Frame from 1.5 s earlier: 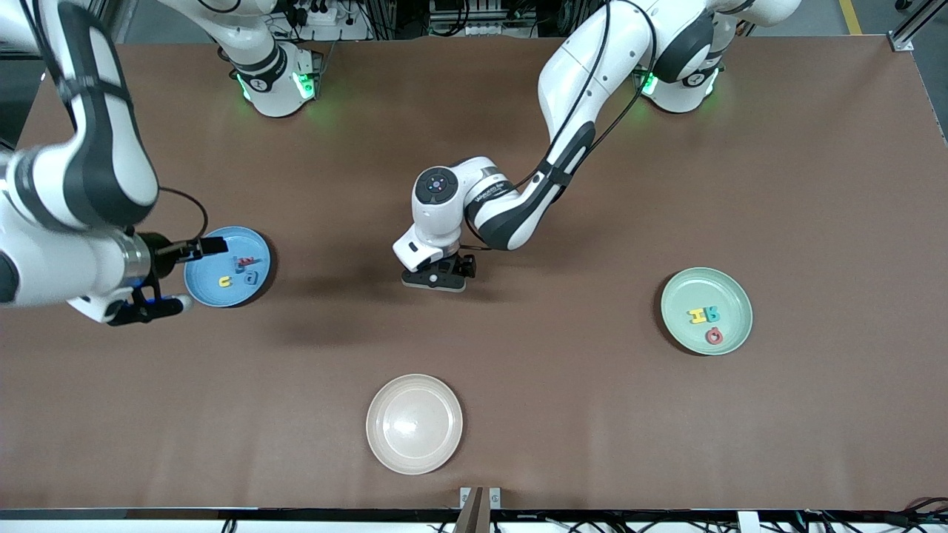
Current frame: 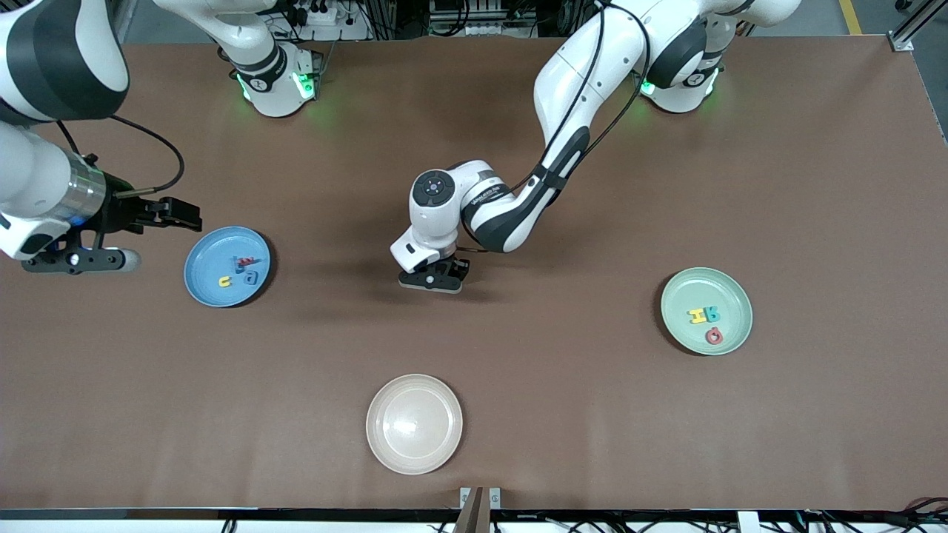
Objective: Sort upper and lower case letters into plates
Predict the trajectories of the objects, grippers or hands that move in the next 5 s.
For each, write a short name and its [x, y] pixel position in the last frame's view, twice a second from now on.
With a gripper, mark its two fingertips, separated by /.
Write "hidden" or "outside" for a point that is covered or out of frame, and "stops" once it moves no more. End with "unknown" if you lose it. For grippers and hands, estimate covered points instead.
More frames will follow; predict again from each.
robot's left gripper: [428, 280]/[446, 282] [428, 280]/[444, 282] [428, 277]/[444, 278] [464, 294]/[482, 294] [573, 327]/[592, 326] [684, 322]/[703, 325] [700, 316]/[723, 320] [711, 322]/[756, 327] [767, 311]/[819, 314] [790, 239]/[850, 245] [792, 202]/[856, 208]
robot's right gripper: [146, 228]/[199, 225] [120, 203]/[177, 199] [113, 209]/[168, 204] [106, 211]/[161, 206] [89, 212]/[147, 208] [60, 217]/[124, 216] [54, 224]/[120, 223] [74, 215]/[138, 211] stops

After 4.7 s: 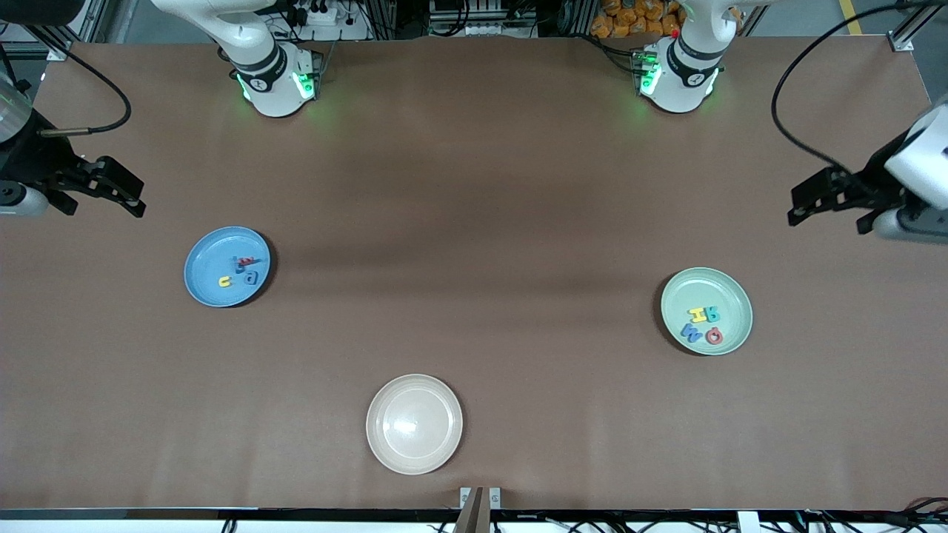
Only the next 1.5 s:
robot's left gripper: [790, 223]/[853, 230] [785, 204]/[847, 206] [798, 204]/[860, 202] unknown

